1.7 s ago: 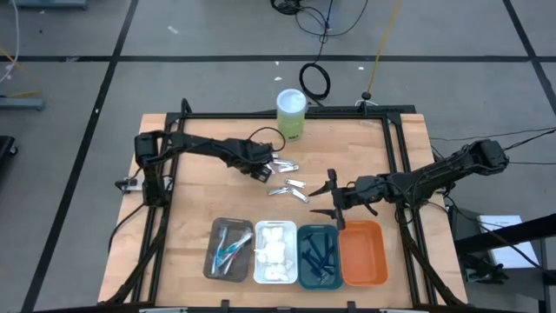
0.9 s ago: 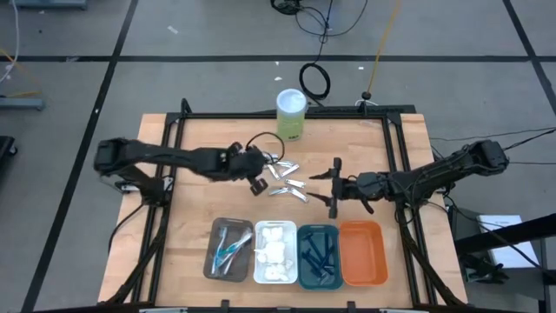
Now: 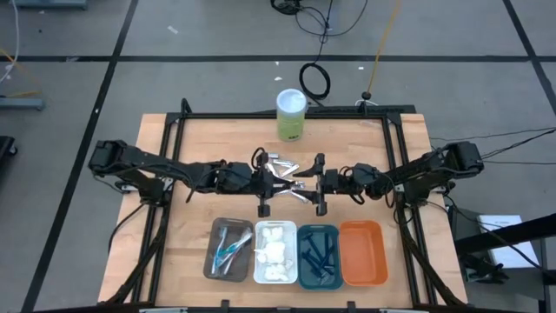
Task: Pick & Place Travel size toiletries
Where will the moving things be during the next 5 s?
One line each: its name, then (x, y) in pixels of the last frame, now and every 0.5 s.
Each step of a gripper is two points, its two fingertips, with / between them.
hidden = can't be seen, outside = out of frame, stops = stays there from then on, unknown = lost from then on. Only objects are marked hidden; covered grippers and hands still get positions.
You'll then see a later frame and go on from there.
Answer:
slim silver nail clipper: (296, 185) (305, 190) (313, 195) (323, 203) (339, 221) (356, 239) (366, 252) stops
robot's left gripper: (290, 184)/(291, 186) (291, 185)/(291, 186) (289, 183)/(290, 190) (277, 166)/(282, 178) (269, 155)/(274, 165) (268, 151)/(273, 160) (266, 147)/(270, 155) (265, 150)/(268, 157) (266, 155)/(268, 163) (265, 163)/(266, 164) (269, 159)/(269, 159)
robot's right gripper: (292, 190)/(292, 176) (288, 185)/(288, 182) (292, 181)/(292, 178) (325, 213)/(325, 211) (355, 245)/(355, 243) (355, 250)/(357, 241) (340, 237)/(338, 225) (333, 227)/(332, 214) (334, 229)/(332, 216) (334, 229)/(332, 217) (331, 219)/(330, 206)

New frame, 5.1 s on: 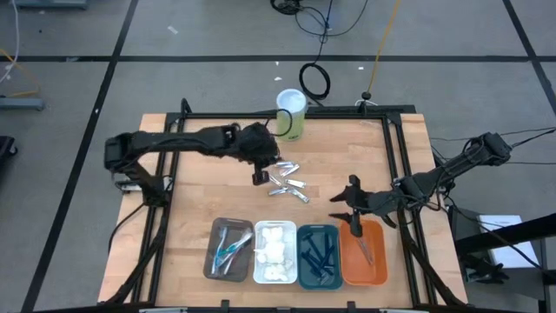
slim silver nail clipper: hidden (289, 177) (291, 178) (292, 178) (297, 177) (305, 175) (335, 221) (353, 243) (354, 250) stops
robot's left gripper: (274, 160)/(274, 161) (296, 176)/(296, 177) (296, 178)/(296, 178) (296, 180)/(296, 181) (296, 180)/(296, 181) (295, 179)/(296, 185) (295, 180)/(295, 186) (295, 176)/(295, 182) stops
robot's right gripper: (329, 214)/(329, 201) (316, 188)/(319, 176) (302, 180)/(304, 168) (291, 182)/(292, 169) (291, 178)/(291, 175) (299, 174)/(299, 171) (331, 226)/(329, 223) (356, 246)/(356, 243) (353, 249)/(354, 241) (324, 216)/(322, 206) (305, 195)/(306, 187)

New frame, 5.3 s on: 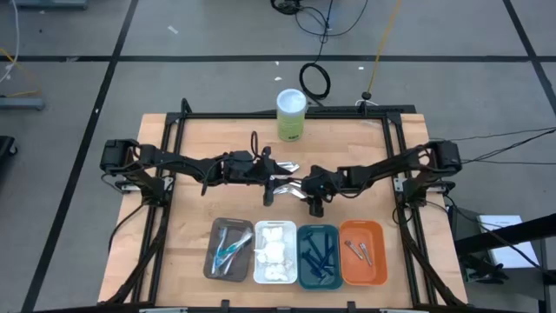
large silver nail clipper: (300, 196) (298, 196) (300, 190) (323, 198) (353, 233) (353, 263) stops
robot's left gripper: (294, 174)/(294, 180) (293, 174)/(294, 180) (293, 174)/(294, 180) (292, 175)/(293, 181) (293, 173)/(293, 180) (293, 173)/(294, 179) (293, 173)/(294, 179) (272, 157)/(274, 162) stops
robot's right gripper: (300, 200)/(301, 191) (302, 200)/(302, 195) (304, 192)/(304, 190) (324, 198)/(324, 195) (361, 239)/(361, 237) (359, 250)/(359, 244) (344, 238)/(339, 230) (311, 183)/(312, 175) (296, 187)/(297, 179) (297, 190)/(298, 184) (299, 187)/(300, 184)

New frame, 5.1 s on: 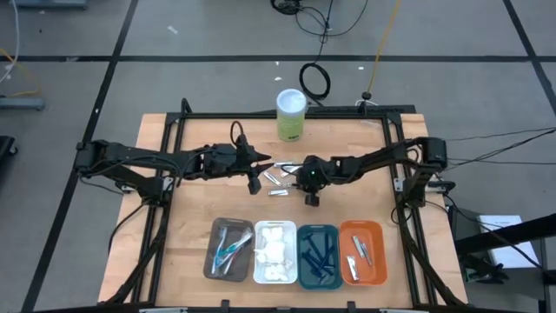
silver nail clipper: (291, 184) (316, 205) (341, 229) (358, 242) (356, 246) stops
silver nail clipper: (278, 192) (278, 192) (278, 192) (278, 192) (278, 192) (278, 192) (278, 192) (278, 192) (281, 183) (308, 183) (315, 182)
robot's left gripper: (272, 157)/(274, 163) (272, 158)/(274, 164) (272, 158)/(274, 163) (272, 158)/(274, 163) (271, 172)/(272, 178) (274, 191)/(275, 196) (274, 189)/(275, 202) (273, 193)/(273, 197) (278, 183)/(278, 184) (305, 182)/(305, 184) (317, 181)/(317, 183)
robot's right gripper: (299, 186)/(300, 183) (312, 195)/(312, 192) (344, 233)/(343, 229) (361, 241)/(362, 234) (353, 241)/(356, 229) (339, 231)/(338, 219) (338, 227)/(337, 215) (339, 227)/(337, 215) (333, 213)/(333, 201) (320, 181)/(324, 169) (316, 185)/(318, 172)

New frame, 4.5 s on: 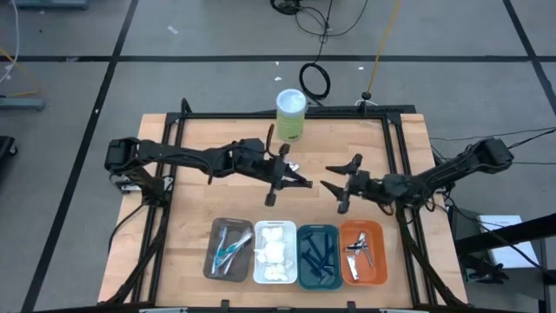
silver nail clipper: (308, 183) (315, 182) (319, 181) (319, 183) (317, 184) (345, 227) (355, 242) (356, 247) stops
silver nail clipper: hidden hidden (273, 178) (273, 178) (273, 178) (273, 178) (273, 178) (273, 178) (274, 178) (271, 180) (298, 180)
robot's left gripper: (305, 182)/(305, 184) (317, 181)/(317, 183) (318, 181)/(318, 182) (317, 186)/(317, 188) (311, 184)/(308, 200) (280, 169)/(283, 186) (274, 165)/(277, 179) (272, 166)/(273, 180) (267, 173)/(268, 183) (263, 182)/(263, 183) (291, 182)/(290, 183)
robot's right gripper: (320, 181)/(324, 169) (316, 185)/(318, 172) (313, 187)/(314, 177) (313, 184)/(314, 179) (316, 179)/(317, 174) (341, 231)/(339, 227) (352, 246)/(349, 239) (350, 245)/(345, 235) (349, 243)/(344, 233) (347, 240)/(342, 230) (335, 198)/(337, 187)

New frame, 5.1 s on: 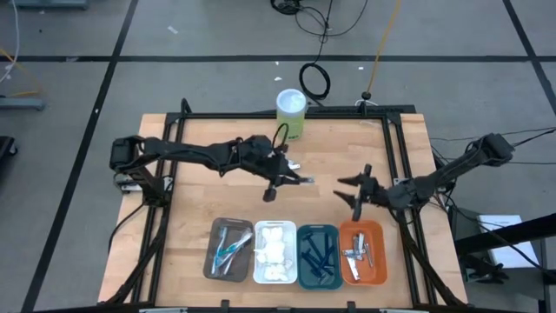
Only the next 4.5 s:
slim silver nail clipper: (360, 243) (360, 243) (360, 243) (360, 243) (360, 243) (360, 243) (360, 246) (359, 251) (358, 254) (357, 256)
silver nail clipper: (305, 180) (319, 183) (319, 183) (319, 182) (329, 200) (348, 230) (355, 241) (355, 244) (353, 246) (350, 248)
robot's left gripper: (298, 181)/(298, 183) (316, 185)/(316, 187) (317, 185)/(316, 187) (316, 185)/(315, 190) (293, 157)/(297, 174) (281, 150)/(287, 164) stops
robot's right gripper: (333, 191)/(337, 181) (326, 187)/(328, 172) (313, 185)/(314, 175) (315, 181)/(315, 179) (325, 197)/(324, 195) (344, 232)/(343, 231) (354, 242)/(355, 240) (355, 249)/(354, 246) (354, 251)/(353, 246) (360, 262)/(355, 256)

